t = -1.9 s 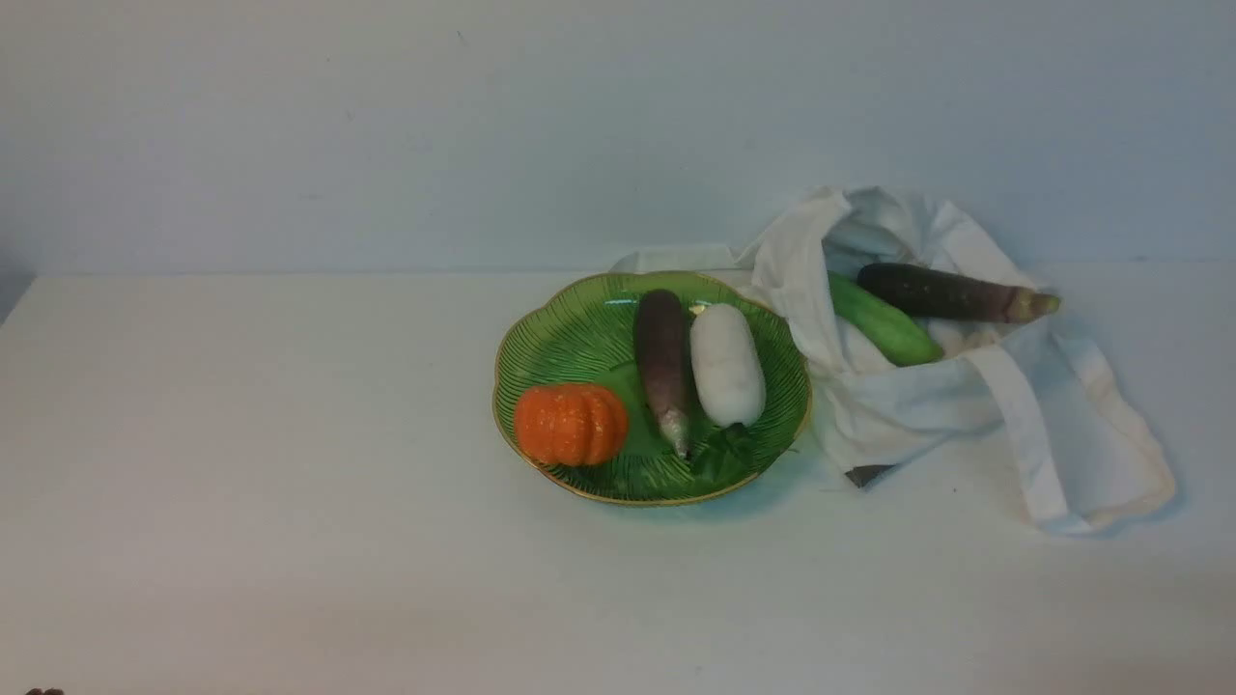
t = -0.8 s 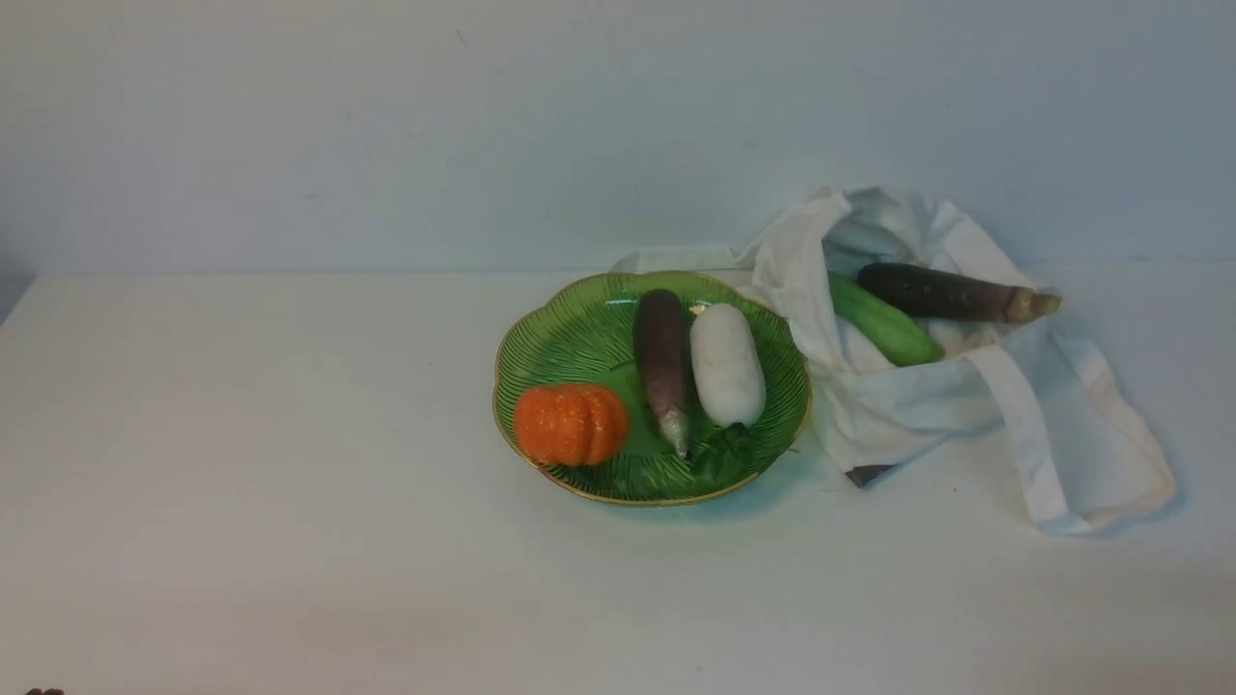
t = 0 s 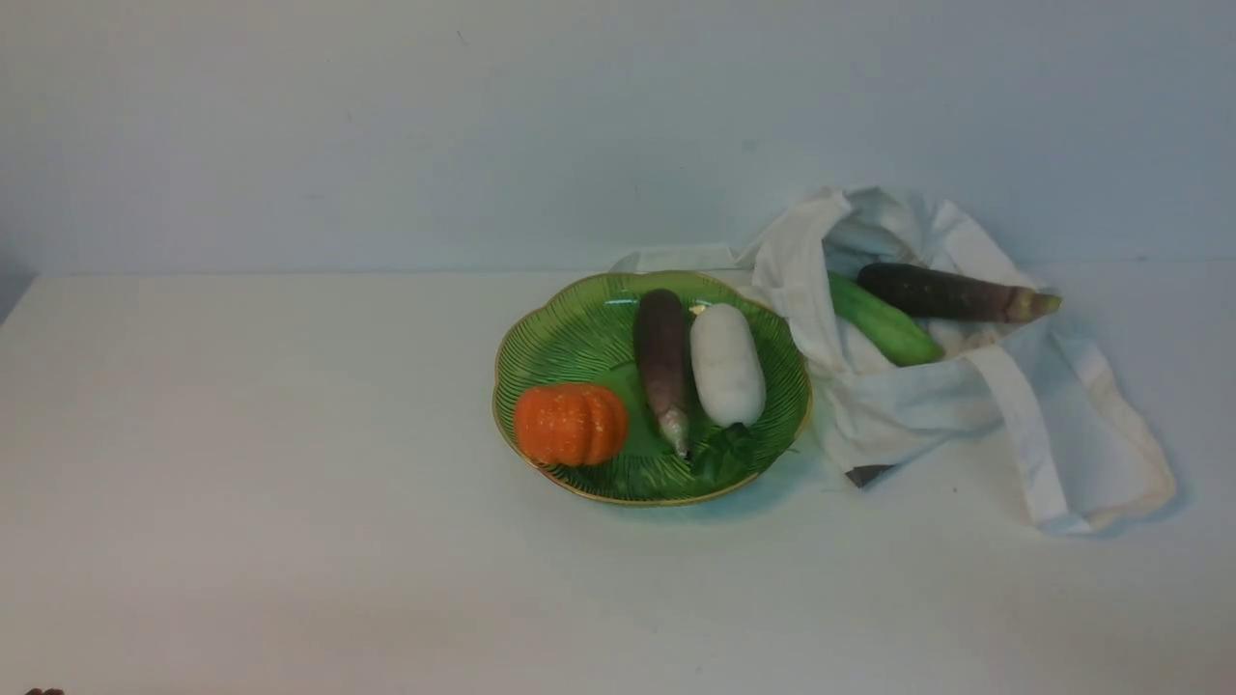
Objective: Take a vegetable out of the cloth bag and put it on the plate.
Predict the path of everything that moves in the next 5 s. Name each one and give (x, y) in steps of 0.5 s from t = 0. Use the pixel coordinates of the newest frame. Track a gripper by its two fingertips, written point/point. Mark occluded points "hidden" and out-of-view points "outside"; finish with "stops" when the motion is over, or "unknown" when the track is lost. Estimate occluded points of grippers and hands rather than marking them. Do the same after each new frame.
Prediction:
green gourd: (877, 317) (877, 317) (877, 317) (877, 317) (877, 317) (878, 318) (881, 319) (884, 319) (902, 268) (937, 200) (731, 328)
dark purple eggplant: (952, 293) (952, 293) (952, 293) (952, 293) (952, 293) (950, 296) (948, 298) (948, 300) (944, 316) stops
robot's right gripper: outside outside (1122, 374)/(1126, 374) (961, 299)/(996, 298) (846, 281)/(892, 269) (840, 316)/(884, 301) (848, 323)/(891, 305) (852, 325)/(889, 309) (875, 275)/(913, 255) (962, 173)/(1010, 152) (674, 332)/(714, 326)

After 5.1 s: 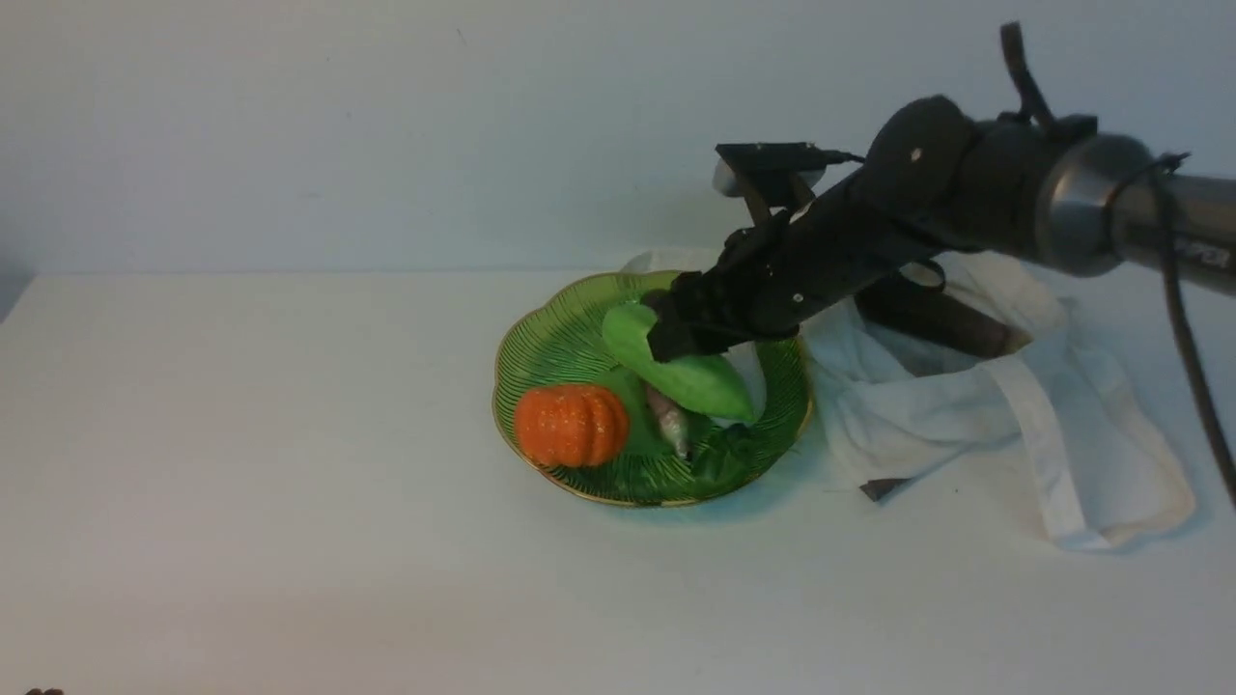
green gourd: (678, 363) (666, 376) (655, 390) stops
robot's right gripper: (662, 345)/(702, 338) (649, 331)/(722, 317) outside outside outside outside outside outside stops

